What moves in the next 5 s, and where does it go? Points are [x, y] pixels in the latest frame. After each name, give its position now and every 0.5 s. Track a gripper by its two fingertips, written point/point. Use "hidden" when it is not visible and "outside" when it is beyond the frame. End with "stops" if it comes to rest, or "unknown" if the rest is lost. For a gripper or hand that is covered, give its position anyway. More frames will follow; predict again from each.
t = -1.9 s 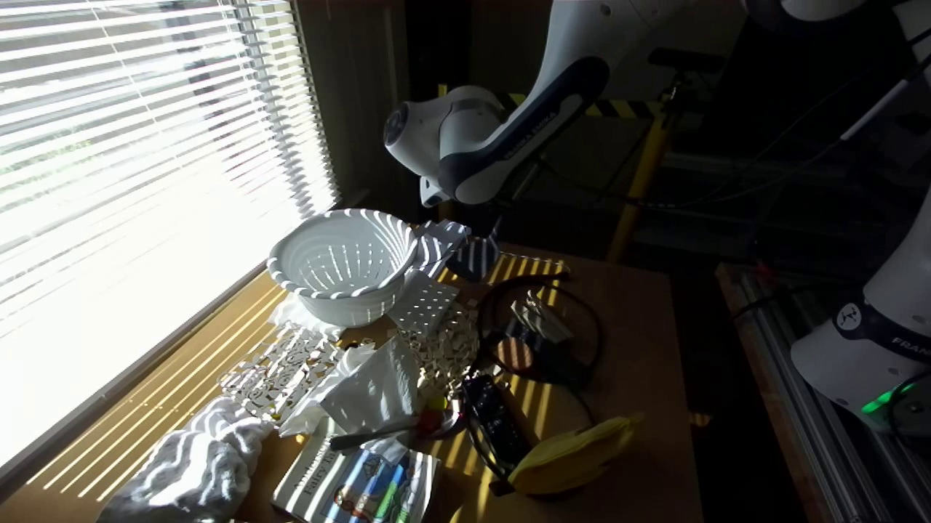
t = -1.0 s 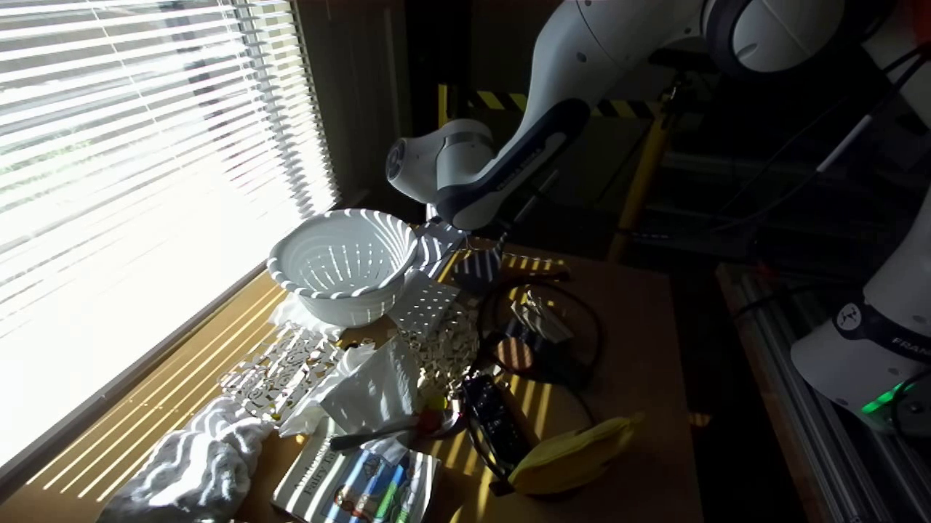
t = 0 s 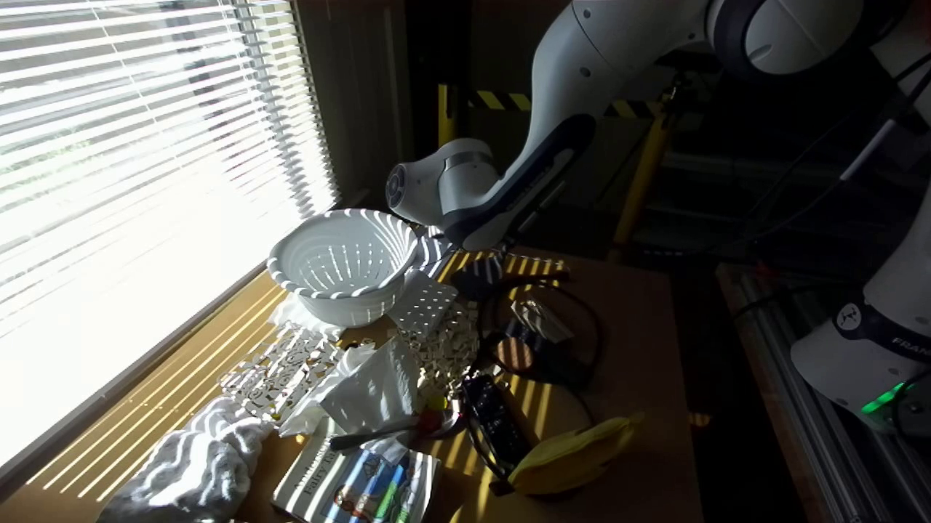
black spatula: [502, 250] [503, 244] [505, 238] [502, 227] [497, 231] [493, 246] [495, 253] [503, 244] [500, 246] [494, 242] [488, 248]
gripper: [517, 233]/[523, 238] [524, 233]/[530, 237] [523, 219]/[530, 224] [513, 198]/[521, 202] [508, 204]/[515, 208] [503, 222]/[511, 225] [505, 229]/[513, 232] [517, 218]/[525, 222] [512, 223]/[519, 226] [514, 213]/[522, 217] [513, 221]/[520, 225]

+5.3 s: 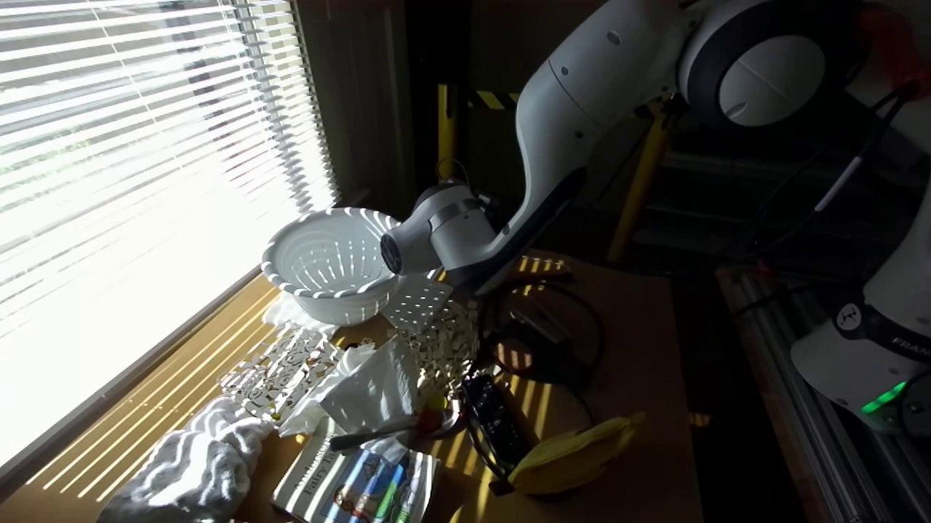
black spatula: [484, 253] [480, 257] [476, 270] [469, 272] [465, 275] [470, 277] [469, 276] [467, 278] [465, 279] [461, 281] [457, 278]
white plastic colander: [337, 266] [329, 265] [326, 264] [320, 265] stops
grey perforated plastic piece: [416, 304] [408, 302] [405, 302] [400, 304] stops
gripper: [512, 222]/[519, 226] [509, 223]/[516, 227] [497, 236]/[505, 238] [482, 245]/[490, 247] [474, 247]/[482, 249] [486, 236]/[494, 238] [482, 231]/[490, 235] [479, 238]/[488, 242] [474, 247]/[483, 250] [467, 259]/[476, 261] [462, 260]/[471, 262]

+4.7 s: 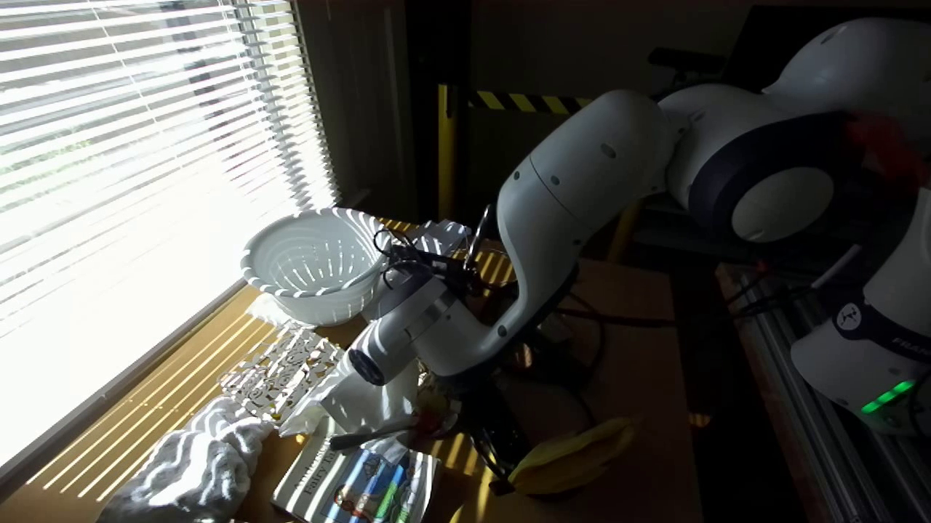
black spatula: [460, 282] [456, 276] [451, 273] [455, 265] [462, 255] [468, 246] [474, 217] [480, 184] [475, 182] [469, 183] [437, 179]
gripper: [465, 262]/[474, 264] [460, 256]/[469, 259] [456, 252]/[465, 255] [453, 255]/[462, 257] [462, 242]/[472, 246] [478, 228]/[487, 231] [470, 204]/[480, 207] [455, 173]/[465, 173] [453, 173]/[463, 173] [454, 164]/[464, 165] [444, 153]/[453, 154]

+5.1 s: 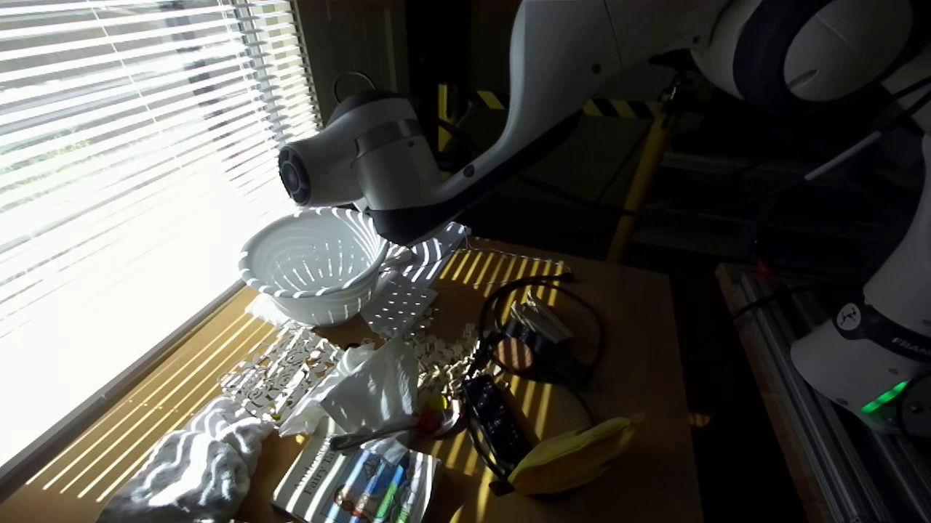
black spatula: [428, 177] [428, 179] [433, 177] [435, 176] [435, 176] [447, 176] [458, 176] [451, 166] [438, 155] [428, 152] [422, 157]
gripper: [442, 155]/[451, 156] [440, 164]/[449, 165] [460, 166]/[467, 168] [470, 173]/[477, 177] [472, 177]/[479, 181] [497, 190]/[502, 195] [510, 205]/[513, 211] [500, 194]/[504, 200] [461, 148]/[469, 151] [445, 138]/[453, 140] [441, 149]/[449, 152]

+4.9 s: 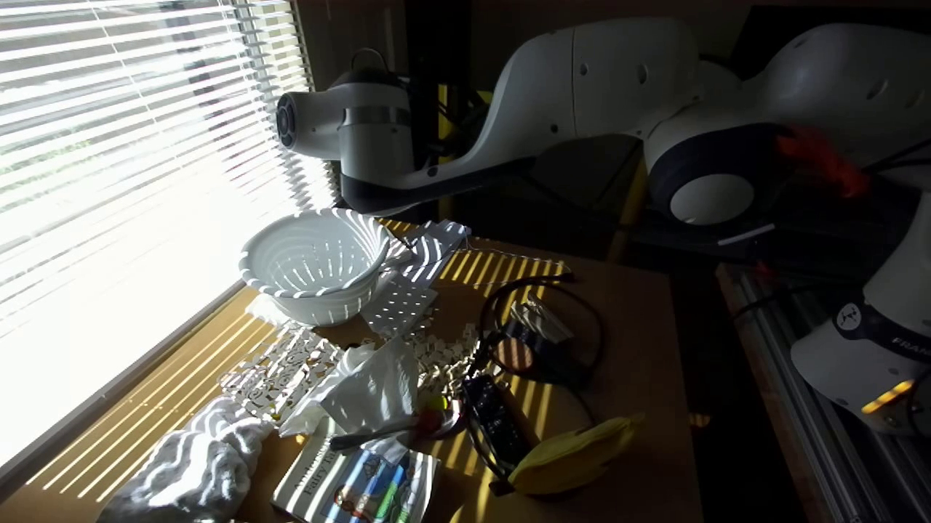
black spatula: [426, 154] [412, 167] [399, 166] [394, 158] [411, 150] [407, 148] [370, 174] [371, 213] [397, 202] [365, 210] [395, 227]
gripper: [444, 143]/[452, 146] [429, 164]/[438, 167] [418, 139]/[427, 142] [417, 123]/[426, 127] [439, 119]/[447, 125] [439, 123]/[447, 131] [384, 154]/[394, 158] [395, 184]/[404, 187] [428, 177]/[437, 181] [382, 182]/[392, 184] [411, 201]/[420, 203]

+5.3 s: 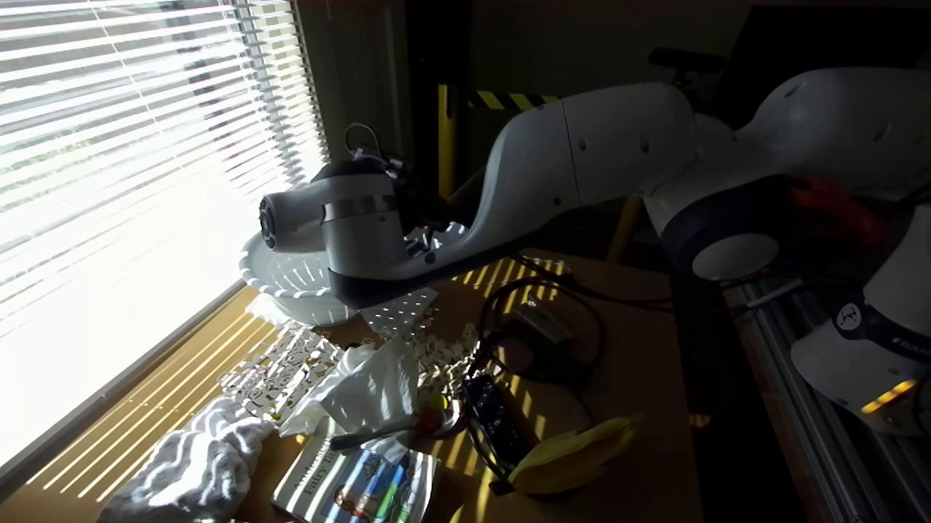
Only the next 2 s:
black spatula: [420, 225] [423, 199] [426, 182] [455, 261] [452, 276]
gripper: [445, 207]/[453, 211] [449, 208]/[456, 213] [464, 187]/[468, 195] [474, 166]/[481, 185] [451, 164]/[469, 200]

